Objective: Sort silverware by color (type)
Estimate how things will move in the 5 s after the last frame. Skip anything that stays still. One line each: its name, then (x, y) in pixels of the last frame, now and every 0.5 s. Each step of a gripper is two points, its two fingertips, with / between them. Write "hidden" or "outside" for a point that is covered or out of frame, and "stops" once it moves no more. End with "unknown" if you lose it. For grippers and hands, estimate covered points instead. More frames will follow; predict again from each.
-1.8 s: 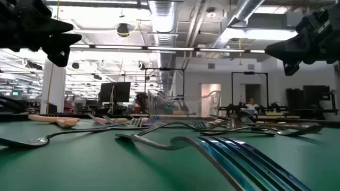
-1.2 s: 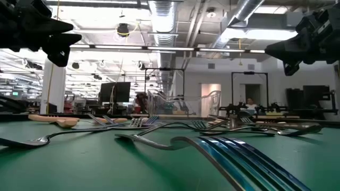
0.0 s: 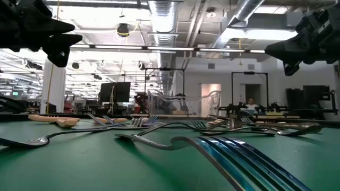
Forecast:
tan wooden utensil: (269, 124) (269, 124) (269, 124) (269, 124) (269, 124) (269, 124) (269, 124) (268, 123) (268, 122) (263, 101) (234, 68)
robot's left gripper: (80, 36)/(73, 27) (88, 30)/(85, 20) (86, 32)/(85, 22) (88, 1)/outside outside outside (90, 1)/outside (88, 4)/outside stops
robot's right gripper: (266, 52)/(264, 55) (266, 34)/(264, 38) (267, 21)/(265, 26) (262, 3)/(261, 8) (271, 57)/(275, 58) (270, 86)/(276, 87) (253, 112)/(270, 113) (258, 130)/(272, 128) (264, 127)/(267, 127) (258, 105)/(262, 106) (221, 58)/(224, 60)

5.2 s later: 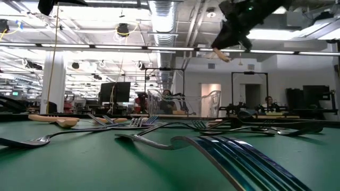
robot's left gripper: (88, 4)/outside outside outside outside outside outside stops
robot's right gripper: (209, 48)/(210, 50) (177, 15)/(178, 18) outside outside outside outside outside outside outside outside outside

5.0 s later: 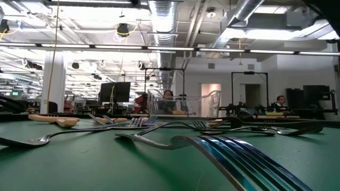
dark bronze fork: (261, 124) (261, 124) (261, 124) (261, 124) (261, 124) (261, 124) (263, 123) (272, 105) (291, 43) hidden hidden
robot's left gripper: outside outside outside outside outside outside outside outside outside (80, 1)/outside (79, 5)/outside
robot's right gripper: outside (176, 1)/(180, 6) (224, 12)/(227, 16) (248, 72)/(249, 75) (246, 111)/(243, 111) (239, 133)/(237, 130) (236, 131)/(236, 131) (230, 104)/(230, 104) (237, 24)/(237, 25) outside outside

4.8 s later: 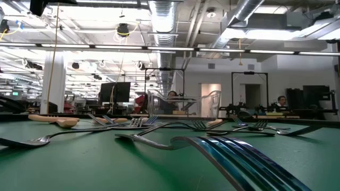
robot's right gripper: outside outside outside outside outside outside outside outside outside (277, 1)/(278, 6) (252, 63)/(260, 66)

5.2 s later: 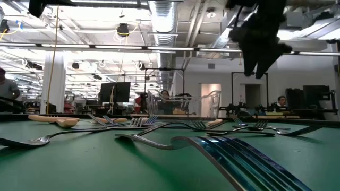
shiny bluish metal fork: (258, 126) (258, 126) (258, 126) (258, 126) (257, 122) (253, 110) (240, 71) (213, 53) (192, 62) (180, 80) (176, 94)
robot's left gripper: (78, 6)/outside (77, 8)/(80, 1) (77, 9)/(80, 2) (77, 9)/(79, 2) (76, 10)/(79, 2) (76, 10)/(79, 2) (76, 9)/(79, 2) (76, 10)/(79, 3) (74, 11)/(78, 4) (72, 14)/(76, 9) (71, 18)/(75, 13)
robot's right gripper: (247, 80)/(258, 81) (252, 112)/(263, 111) (250, 128)/(261, 127) (257, 133)/(262, 132) (257, 129)/(258, 129) (256, 111)/(256, 111) (250, 72)/(250, 72) (201, 39)/(201, 39) (178, 48)/(178, 48) (164, 71)/(164, 71) (178, 98)/(178, 98)

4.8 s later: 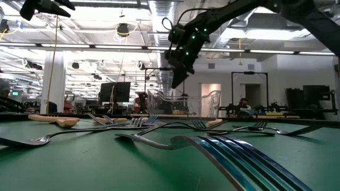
shiny bluish metal fork: (173, 90) (179, 100) (185, 111) (190, 119) stops
robot's left gripper: (71, 17)/(75, 11) (71, 18)/(75, 13) (71, 18)/(75, 13) (71, 18)/(75, 13) (70, 19)/(74, 14) (70, 19)/(74, 14) (76, 23)/(79, 18) (84, 47)/(84, 44) (89, 75)/(89, 74) (85, 89)/(85, 89) (93, 97)/(91, 95)
robot's right gripper: (171, 88)/(171, 88) (183, 108)/(183, 108) (191, 115)/(191, 115) (194, 120)/(194, 120) (194, 119)/(195, 119) (183, 87)/(184, 88) (191, 32)/(192, 34) (207, 11)/(207, 14) (210, 7)/(209, 11) (211, 5)/(209, 9) (211, 3)/(209, 8)

